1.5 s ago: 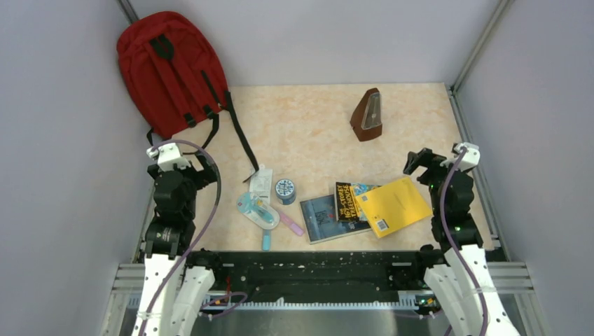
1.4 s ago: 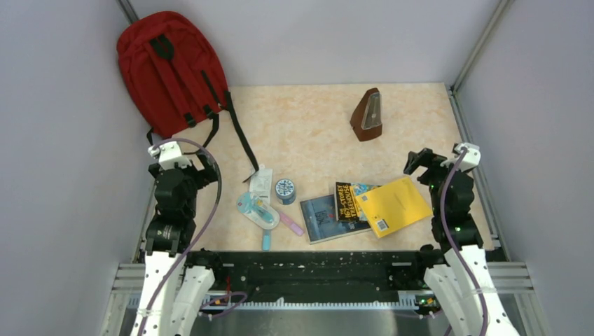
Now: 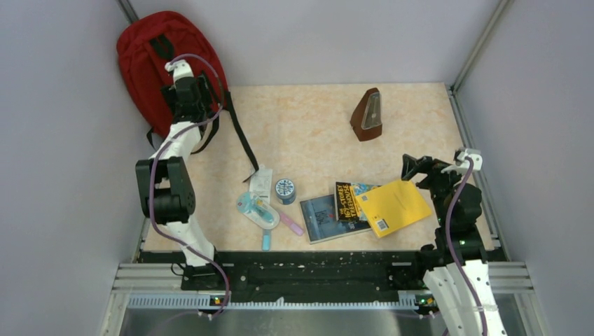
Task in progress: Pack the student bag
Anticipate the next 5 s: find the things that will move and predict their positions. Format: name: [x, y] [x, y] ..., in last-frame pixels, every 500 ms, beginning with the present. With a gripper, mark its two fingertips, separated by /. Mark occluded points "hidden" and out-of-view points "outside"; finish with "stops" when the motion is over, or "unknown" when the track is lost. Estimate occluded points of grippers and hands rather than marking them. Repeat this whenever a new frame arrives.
red backpack: [172, 74] [172, 74] [172, 74] [174, 79] [178, 95] [183, 145] [198, 142] [247, 177] [249, 189] [254, 186] [280, 144]
robot's left gripper: [174, 101]/[198, 93] [157, 88]/[178, 75] [180, 75]/[182, 74] [189, 88]/[190, 88] [195, 76]/[195, 75] [176, 62]/[177, 62] [215, 91]/[216, 91] [240, 135]/[241, 136] [245, 158]/[245, 158] [247, 165]/[247, 166] [229, 155]/[249, 185]
robot's right gripper: [406, 154]/[433, 158] [405, 155]/[431, 158] [405, 155]/[431, 159] [405, 155]/[432, 159] [403, 157]/[429, 159] [388, 161]/[412, 159] [368, 168]/[385, 157] [331, 164]/[342, 142] [291, 160]/[297, 132] [280, 149]/[280, 149] [315, 112]/[315, 112]

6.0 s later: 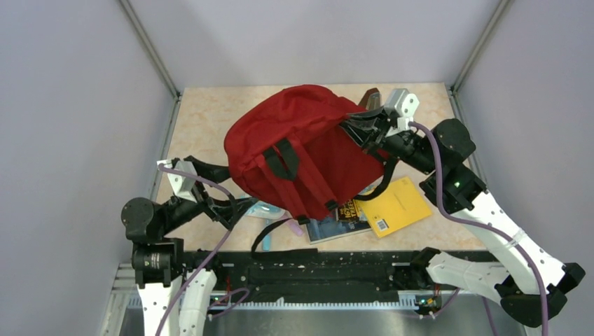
red backpack: [304, 150] [288, 139] [268, 125] [244, 126] [267, 133] [285, 135] [297, 139] [305, 144] [314, 154] [320, 162] [322, 165]
robot's left gripper: [241, 167]/[257, 194] [245, 163]/[245, 163] [223, 132]/[223, 132] [218, 131]/[218, 131] [249, 139]/[249, 139] [271, 145]/[271, 145] [296, 160]/[296, 160] [307, 172]/[317, 186] [271, 179]/[291, 190] [269, 177]/[290, 188] [280, 167]/[298, 180]
robot's right gripper: [335, 116]/[335, 116] [321, 114]/[321, 114] [292, 82]/[292, 82] [268, 86]/[274, 79] [300, 129]/[322, 117] [336, 141]/[359, 142] [329, 144]/[341, 149] [334, 156]/[338, 158] [357, 173]/[362, 175] [371, 181]/[390, 189] [389, 183]/[409, 191]

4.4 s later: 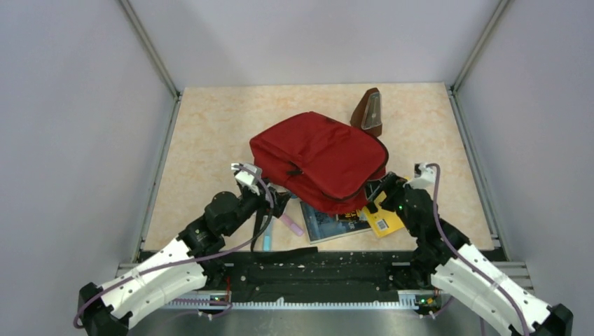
red backpack: [319, 161] [322, 165] [322, 165] [322, 165] [322, 166] [322, 166] [322, 167] [323, 170] [325, 172] stops
robot's left gripper: [269, 181]/[291, 192] [276, 169]/[295, 182] [286, 171]/[301, 184] [296, 177]/[299, 179] [301, 183]/[301, 183] [298, 194]/[298, 194] [302, 201]/[302, 201] [330, 211]/[330, 211] [355, 211]/[358, 213] [315, 194]/[338, 204] [272, 187]/[295, 187]
robot's right gripper: [366, 181]/[384, 188] [388, 182]/[408, 191] [389, 184]/[409, 193] [386, 186]/[406, 194] [375, 189]/[396, 196] [364, 191]/[383, 197] [363, 194]/[365, 195] [361, 194]/[361, 194] [364, 193]/[364, 193] [372, 185]/[389, 190] [354, 194]/[367, 190]

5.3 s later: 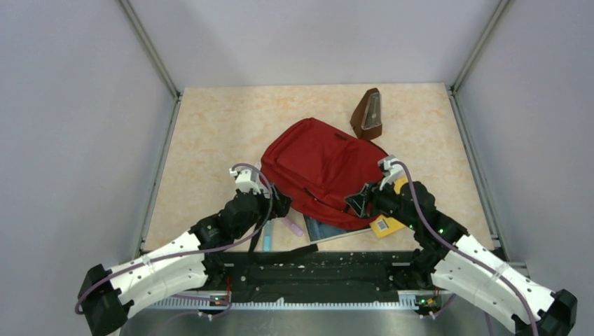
red backpack: [329, 174] [329, 174] [327, 170] [326, 167] [317, 157] [307, 154] stops
robot's left gripper: [271, 200]/[292, 198] [278, 196]/[292, 193] [280, 196]/[287, 194] [281, 179]/[281, 179] [267, 160]/[267, 160] [244, 156]/[258, 152] [278, 160]/[298, 172] [309, 176]/[321, 197] [320, 177]/[330, 195] [327, 187]/[328, 188] [327, 189]/[327, 189]
robot's right gripper: [345, 197]/[355, 192] [342, 201]/[348, 197] [345, 199]/[345, 199] [354, 188]/[354, 188] [364, 183]/[364, 183] [364, 186]/[364, 186] [346, 190]/[362, 187] [340, 193]/[350, 192] [339, 191]/[343, 191] [340, 191]/[342, 191] [336, 194]/[343, 194]

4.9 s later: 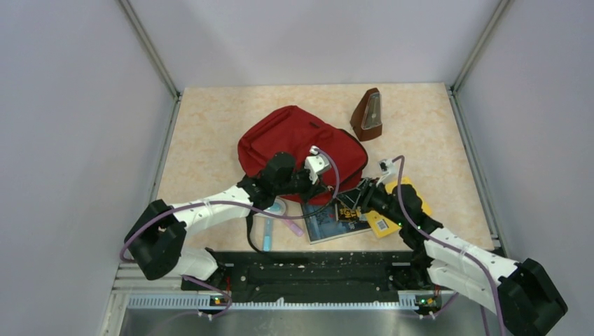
red backpack: [303, 154] [301, 155] [298, 157] [296, 158] [294, 159] [293, 161] [292, 162] [288, 162] [283, 163] stops
robot's left gripper: [327, 189]/[327, 189] [326, 188]/[326, 188] [313, 186]/[313, 186] [311, 190]/[311, 190] [311, 193]/[311, 193] [307, 193]/[308, 194] [302, 194]/[302, 194] [290, 188]/[291, 189] [275, 190]/[276, 190] [291, 183]/[306, 197] [316, 180]/[324, 188]
robot's right gripper: [337, 193]/[344, 193] [336, 201]/[336, 201] [346, 191]/[346, 191] [330, 197]/[338, 193] [313, 204]/[320, 198] [318, 194]/[318, 194] [329, 184]/[329, 184] [340, 182]/[340, 182] [342, 181]/[342, 181] [335, 184]/[335, 184] [336, 186]/[336, 186]

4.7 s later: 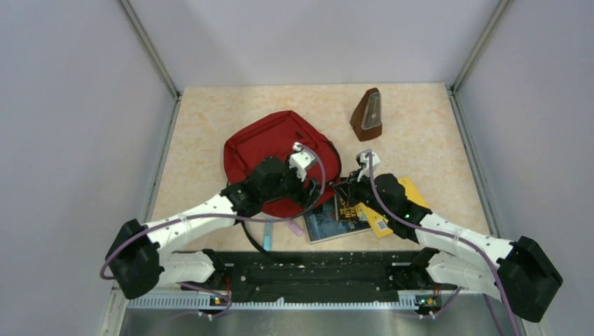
red backpack: [281, 163] [281, 163] [278, 171] [272, 178] [267, 182] [261, 186] stops
yellow book: [393, 207] [393, 207] [393, 207] [393, 207] [393, 207] [393, 207] [393, 207] [393, 207] [392, 203] [391, 197] [390, 190]
robot's left gripper: [308, 178]/[321, 193] [320, 184]/[320, 184] [302, 193]/[302, 193] [287, 196]/[287, 196] [277, 194]/[277, 194] [271, 190]/[271, 190] [271, 165]/[271, 165] [268, 162]/[268, 162] stops
robot's right gripper: [334, 185]/[334, 185] [338, 184]/[338, 184] [344, 178]/[344, 178] [335, 169]/[335, 169] [322, 155]/[322, 155] [308, 149]/[320, 145] [355, 157]/[379, 160] [388, 204]/[408, 221] [388, 219]/[402, 241] [380, 210]/[389, 229] [387, 203]/[388, 205]

